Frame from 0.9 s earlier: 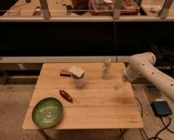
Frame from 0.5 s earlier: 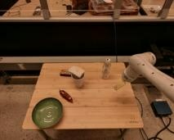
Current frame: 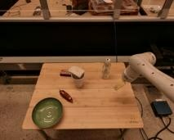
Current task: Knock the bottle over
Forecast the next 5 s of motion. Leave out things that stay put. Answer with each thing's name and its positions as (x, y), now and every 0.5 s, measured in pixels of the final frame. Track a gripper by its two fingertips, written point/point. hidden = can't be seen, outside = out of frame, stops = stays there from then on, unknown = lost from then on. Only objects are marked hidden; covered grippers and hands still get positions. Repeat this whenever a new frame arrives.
robot's right gripper: (116, 87)/(127, 78) (116, 87)/(127, 78) (118, 82)/(125, 76) (118, 72)/(122, 68) (116, 69)/(118, 67) (114, 68)/(115, 66) (110, 70)/(111, 68) (107, 70)/(109, 68) (116, 71)/(118, 70) (117, 72)/(119, 71) (114, 73)/(116, 71)

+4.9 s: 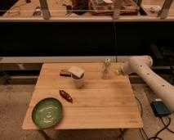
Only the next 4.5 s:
clear plastic bottle: (107, 69) (107, 69) (107, 69) (107, 69) (107, 69) (105, 70) (103, 70) (102, 70) (100, 71) (97, 73)
robot's right gripper: (115, 72)/(116, 71) (115, 72)/(117, 70) (115, 66)/(117, 65) (115, 65)/(117, 63) (115, 65)/(116, 64) (111, 68)/(112, 66) (107, 71)/(108, 69) (106, 71)/(107, 69) (105, 71)/(106, 70) (104, 71)/(105, 70)

